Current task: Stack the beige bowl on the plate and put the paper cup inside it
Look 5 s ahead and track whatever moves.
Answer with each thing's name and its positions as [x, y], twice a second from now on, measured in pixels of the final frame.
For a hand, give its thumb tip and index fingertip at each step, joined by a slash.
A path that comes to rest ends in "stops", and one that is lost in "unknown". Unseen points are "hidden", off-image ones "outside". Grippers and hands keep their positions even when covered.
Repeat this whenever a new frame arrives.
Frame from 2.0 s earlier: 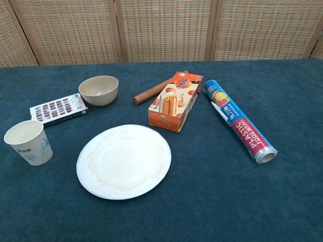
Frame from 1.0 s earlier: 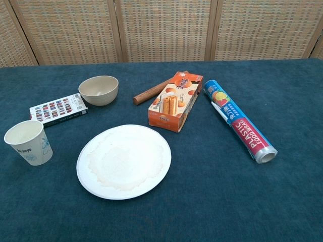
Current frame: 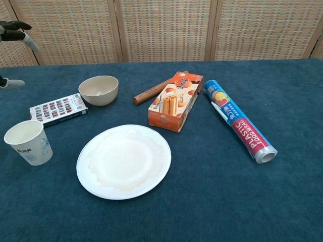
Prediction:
beige bowl: [99, 90] [99, 90] [99, 90] [99, 90] [99, 90] [99, 84] [103, 78] [106, 104] [111, 127] [121, 139] [124, 143]
five-fingered robot hand: [24, 83]/[38, 50] [60, 96]/[70, 79] [80, 103]/[87, 90] [91, 103]/[95, 94] [90, 101]/[93, 94] [89, 87]/[90, 81] [87, 83]/[89, 76] [83, 109]/[86, 103] [88, 133]/[92, 126] [98, 145]/[102, 140] [102, 151]/[106, 146]

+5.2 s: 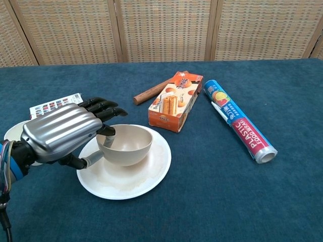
beige bowl: [125, 145] [122, 147] [120, 149] stops
white paper cup: [30, 142] [30, 142] [30, 142] [30, 142] [30, 142] [30, 142] [30, 142] [30, 137] [35, 119] [65, 111] [93, 116]
five-fingered robot hand: [103, 153]/[106, 148] [98, 163]/[106, 150] [72, 158]/[85, 135] [25, 138]/[37, 116] [1, 141]/[12, 125] [1, 146]/[12, 132] [4, 149]/[13, 137] [18, 147]/[17, 140] [27, 138]/[22, 132] [57, 130]/[52, 125] [84, 134]/[80, 128]

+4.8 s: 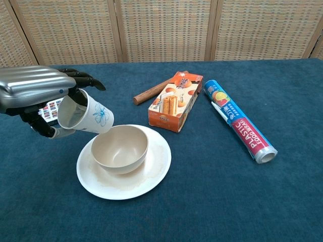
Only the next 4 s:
white paper cup: [84, 112] [104, 121] [112, 128] [117, 133] [119, 134] [119, 137] [119, 141] [120, 143] [119, 144]
five-fingered robot hand: [75, 131]/[71, 126] [94, 138]/[92, 132] [102, 144]/[100, 139] [107, 149]/[106, 144] [110, 149]/[109, 144] [109, 150]/[110, 145] [108, 149]/[114, 142] [104, 129]/[116, 118] [97, 102]/[113, 90]

